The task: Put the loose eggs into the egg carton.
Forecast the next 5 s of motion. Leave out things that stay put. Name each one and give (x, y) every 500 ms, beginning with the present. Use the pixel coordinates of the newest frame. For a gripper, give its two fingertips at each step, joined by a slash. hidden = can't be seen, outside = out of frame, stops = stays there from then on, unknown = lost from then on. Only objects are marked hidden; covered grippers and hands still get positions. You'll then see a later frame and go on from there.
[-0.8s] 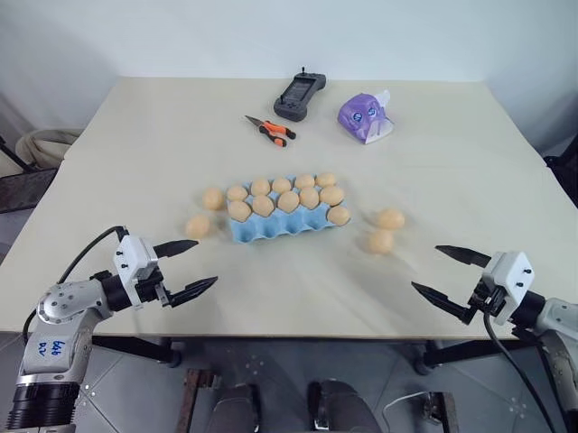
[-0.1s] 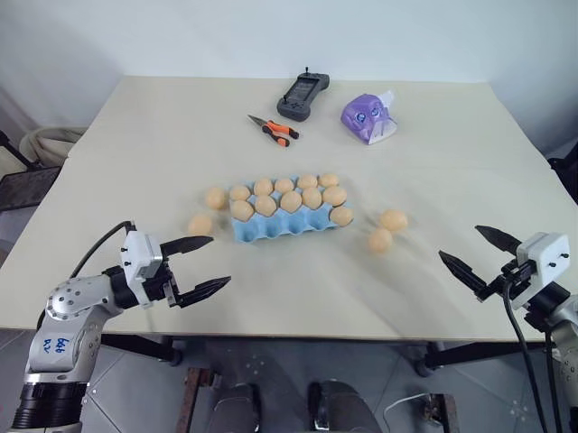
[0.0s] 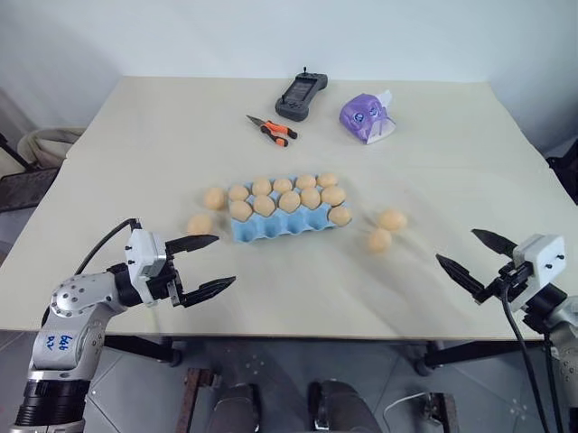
brown egg: (380, 241) (382, 242) (361, 224) (333, 201) (322, 216) (317, 218) stops
brown egg: (393, 220) (397, 221) hidden hidden hidden (391, 219) (393, 220) (392, 221) (346, 208) (291, 212) (294, 218)
left gripper: (219, 237)/(237, 277) (216, 245)/(233, 284) (211, 246)/(230, 284) (207, 246)/(228, 283) (208, 246)/(229, 283) (209, 236)/(228, 272) (208, 239)/(227, 274) (208, 244)/(228, 281) (203, 244)/(224, 281) (198, 249)/(220, 282) (138, 259)/(174, 277)
right gripper: (471, 230)/(435, 254) (406, 231)/(377, 250) (370, 216)/(346, 231) (341, 198)/(323, 209) (342, 193)/(318, 213) (451, 227)/(416, 251) (440, 223)/(409, 246) (398, 212)/(374, 232) (351, 197)/(331, 213) (294, 199)/(277, 219) (355, 222)/(338, 252)

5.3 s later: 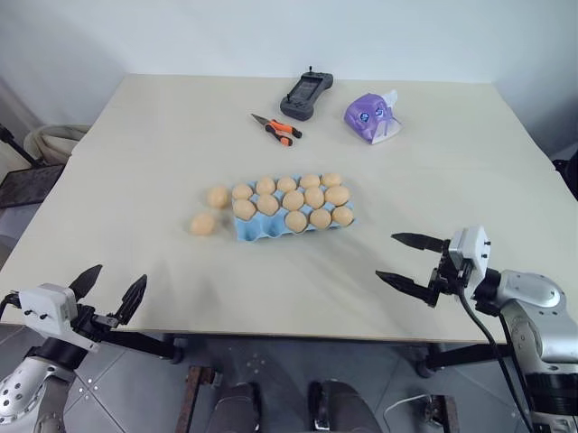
brown egg: (203, 224) (204, 223) (206, 221) (223, 215) (275, 210) (275, 216) (275, 221) stops
brown egg: (219, 197) (220, 196) (223, 195) (224, 195) (224, 195) (222, 195) (225, 195) (225, 194) (224, 193) (224, 192) (236, 206)
left gripper: (102, 264)/(146, 274) (152, 235)/(186, 244) (196, 213)/(220, 222) (215, 210)/(236, 220) (268, 201)/(287, 220) (185, 219)/(215, 234) (119, 241)/(158, 252) (157, 221)/(188, 231) (194, 201)/(217, 209) (215, 188)/(233, 196) (219, 194)/(236, 210)
right gripper: (391, 235)/(375, 272) (395, 241)/(376, 277) (396, 241)/(375, 277) (400, 240)/(378, 275) (413, 244)/(386, 276) (402, 237)/(377, 270) (392, 233)/(370, 265) (402, 236)/(378, 268) (413, 240)/(386, 270) stops

